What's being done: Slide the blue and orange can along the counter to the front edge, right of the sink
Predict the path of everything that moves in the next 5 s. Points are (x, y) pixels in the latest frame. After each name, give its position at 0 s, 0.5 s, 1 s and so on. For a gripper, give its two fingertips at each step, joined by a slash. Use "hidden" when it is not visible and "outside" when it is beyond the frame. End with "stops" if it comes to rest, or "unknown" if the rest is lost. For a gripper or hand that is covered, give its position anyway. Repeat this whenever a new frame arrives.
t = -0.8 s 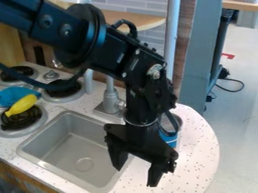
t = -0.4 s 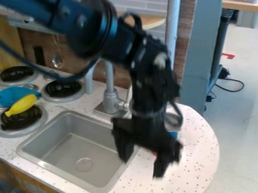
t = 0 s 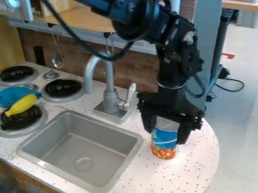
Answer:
blue and orange can: (166, 135) (166, 135) (166, 135) (166, 135) (164, 137) (160, 140) (156, 146) (154, 156) (151, 166) (148, 174) (149, 176)
black robot gripper: (150, 133)/(181, 144) (155, 113)/(183, 120) (158, 100)/(184, 105) (159, 98)/(182, 104) (158, 102)/(179, 109) (152, 116)/(174, 124) (149, 129)/(171, 137) (147, 139)/(170, 148) (146, 149)/(170, 160) (146, 153)/(171, 164) (154, 134)/(181, 144)

